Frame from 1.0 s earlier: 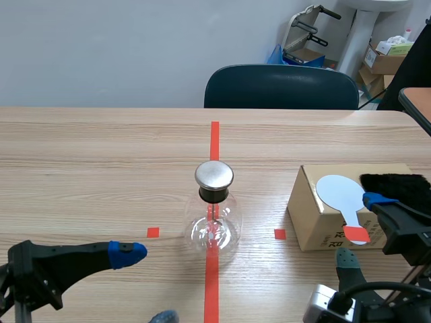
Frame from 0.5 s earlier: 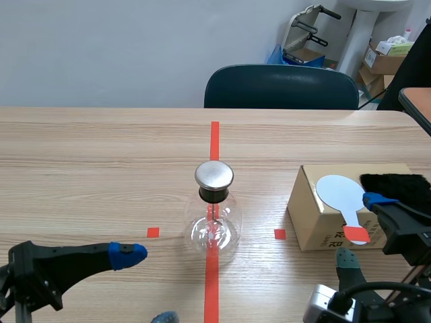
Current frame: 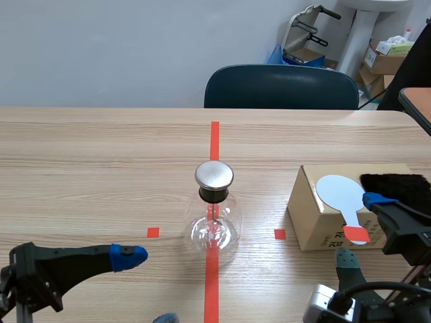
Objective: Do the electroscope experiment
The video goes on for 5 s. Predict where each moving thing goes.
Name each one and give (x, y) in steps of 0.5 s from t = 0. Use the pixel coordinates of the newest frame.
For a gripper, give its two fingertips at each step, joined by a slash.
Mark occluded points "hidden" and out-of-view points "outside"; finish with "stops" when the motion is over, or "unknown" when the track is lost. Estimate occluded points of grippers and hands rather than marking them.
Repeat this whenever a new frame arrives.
robot's left gripper: (145, 260)/(170, 311) (145, 260)/(170, 311) (145, 260)/(170, 311) (145, 260)/(170, 311) (145, 260)/(170, 311) (145, 260)/(170, 311) (144, 260)/(169, 309) (134, 242)/(159, 284) (88, 168)/(121, 182) (23, 137)/(65, 148) (10, 175)/(53, 187)
robot's right gripper: (341, 253)/(368, 205) (341, 253)/(368, 205) (341, 253)/(368, 205) (341, 253)/(368, 205) (341, 253)/(368, 205) (341, 253)/(368, 205) (342, 253)/(370, 204) (383, 309)/outside (370, 213)/outside (300, 169)/(362, 120) (259, 185)/(318, 134)

